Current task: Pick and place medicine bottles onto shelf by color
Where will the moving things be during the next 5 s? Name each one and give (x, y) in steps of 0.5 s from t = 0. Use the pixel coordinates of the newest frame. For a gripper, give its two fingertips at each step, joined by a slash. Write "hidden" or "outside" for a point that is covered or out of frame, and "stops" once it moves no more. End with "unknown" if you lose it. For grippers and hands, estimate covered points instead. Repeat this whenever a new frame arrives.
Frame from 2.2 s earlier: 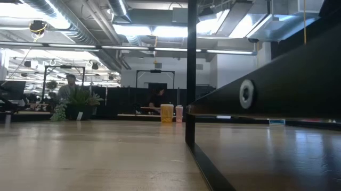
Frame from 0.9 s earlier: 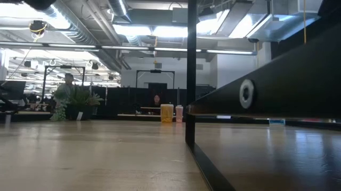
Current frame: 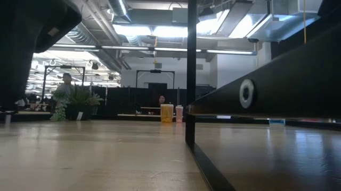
pink medicine bottle with white cap: hidden hidden hidden hidden hidden hidden hidden hidden hidden (163, 56) (169, 74)
robot's left gripper: outside (4, 92)/outside (3, 96)/outside outside outside outside outside outside (121, 2)/outside (165, 38)/(167, 35) (173, 70)/(174, 68)
robot's right gripper: outside outside outside outside outside outside outside outside outside outside outside/(280, 5)

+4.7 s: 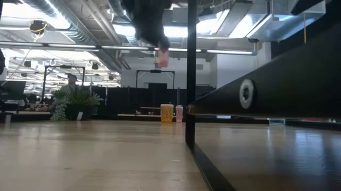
pink medicine bottle with white cap: (163, 56) (174, 86) (182, 114) stops
robot's left gripper: (166, 49)/(168, 46) (184, 79)/(186, 78) (188, 107)/(190, 108) (188, 110)/(190, 110) (188, 110)/(190, 110) (188, 110)/(190, 111) (188, 108)/(192, 110) (188, 88)/(193, 88) (174, 53)/(176, 49) (145, 27)/(144, 19) (123, 9)/outside
robot's right gripper: outside/(299, 1) outside/(274, 8) (258, 5)/(263, 11) (271, 6)/(271, 17) (296, 5)/(290, 21) (296, 5)/(290, 21) (296, 5)/(290, 21) (295, 4)/(289, 21) (293, 1)/(287, 19) outside/(286, 17) outside/(278, 14)

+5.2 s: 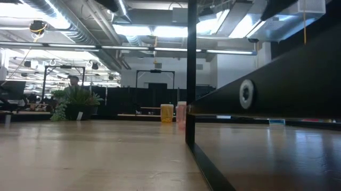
pink medicine bottle with white cap: (182, 115) (182, 115) (182, 115) (182, 115) (182, 115) (182, 115) (182, 115) (182, 115) (191, 100) (206, 75) (220, 50)
robot's left gripper: (114, 10)/(110, 0) (107, 10)/(104, 1) (109, 12)/(106, 4) (114, 24)/(114, 20) (114, 29)/(115, 25) (113, 29)/(114, 25) (112, 29)/(113, 25) (112, 29)/(113, 25) (110, 28)/(110, 23) stops
robot's right gripper: outside/(264, 9) (222, 21)/(216, 32) (197, 73)/(193, 76) (187, 99)/(182, 99) (183, 99)/(178, 100) (183, 99)/(179, 100) (182, 100)/(179, 100) (182, 99)/(180, 100) (183, 91)/(181, 92) (197, 58)/(194, 62) (219, 24)/(216, 31)

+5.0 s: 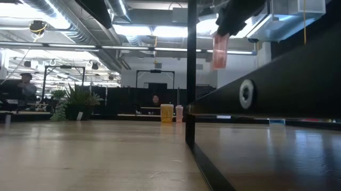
pink medicine bottle with white cap: (220, 50) (253, 45) (286, 39) (306, 39) (306, 46) (307, 52) (308, 58) (310, 63) stops
robot's left gripper: (108, 28)/(107, 24) (109, 27)/(108, 23) (111, 26)/(111, 20) (112, 25)/(112, 19) (108, 11)/outside outside stops
robot's right gripper: (219, 24)/(216, 31) outside outside/(275, 4) outside/(286, 9) outside/(281, 13) outside/(280, 15) outside/(274, 27) outside/(262, 12) outside (295, 30)/(269, 40) (306, 35)/(273, 52)

